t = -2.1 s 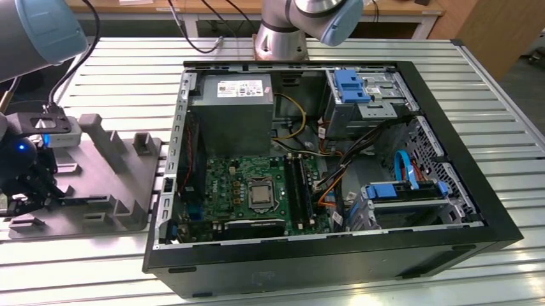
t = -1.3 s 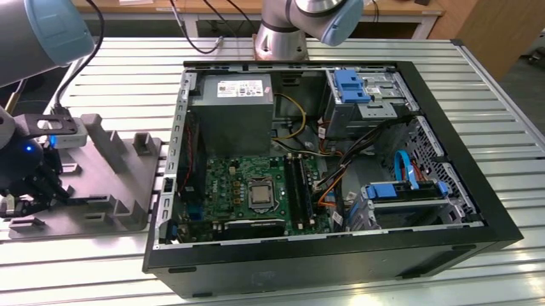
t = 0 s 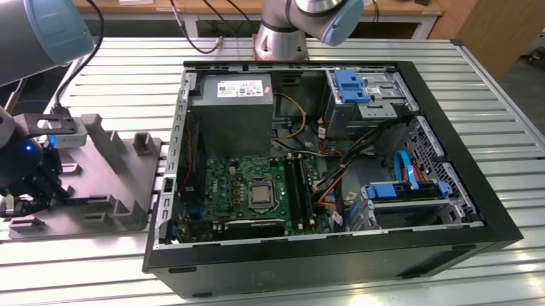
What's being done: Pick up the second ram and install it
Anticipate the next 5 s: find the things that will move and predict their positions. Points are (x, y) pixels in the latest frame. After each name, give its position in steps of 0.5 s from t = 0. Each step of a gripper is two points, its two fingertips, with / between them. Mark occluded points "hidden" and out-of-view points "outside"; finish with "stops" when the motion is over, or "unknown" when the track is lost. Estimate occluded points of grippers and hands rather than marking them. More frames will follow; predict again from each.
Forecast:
dark blue RAM stick: (71, 201) (70, 201) (70, 201) (70, 201) (70, 201) (67, 198) (63, 195) (59, 191) (53, 185) (44, 175) (34, 166)
gripper: (69, 205)/(67, 211) (69, 205)/(67, 211) (68, 207)/(68, 208) (67, 207)/(67, 207) (67, 207)/(67, 207) (68, 206)/(67, 207) (66, 205)/(65, 206) (60, 200)/(59, 201) (52, 194)/(51, 195) (43, 187)/(43, 188) (33, 179)/(33, 180)

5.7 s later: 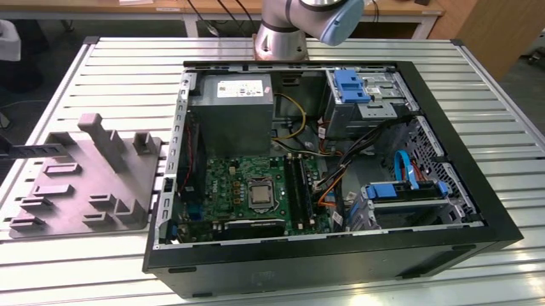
dark blue RAM stick: (21, 152) (19, 151) (17, 149) (14, 145) (7, 137) (1, 130) (0, 123) (0, 119) (0, 116) (0, 113) (0, 111)
gripper: (11, 162)/(11, 163) (5, 157)/(5, 158) (5, 157)/(4, 158) (3, 155)/(2, 156) outside outside outside outside outside outside outside

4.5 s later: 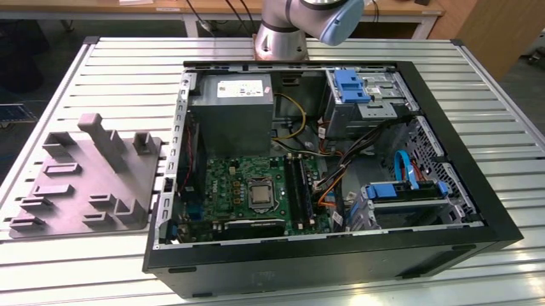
dark blue RAM stick: (0, 113) (0, 111) (0, 110) (0, 108) (0, 105) (0, 103) (0, 101) (0, 99) (0, 96) (0, 94) (0, 92)

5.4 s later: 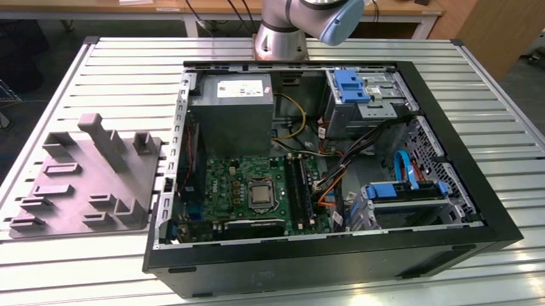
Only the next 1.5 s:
dark blue RAM stick: (0, 90) (0, 90) (3, 91) (12, 92)

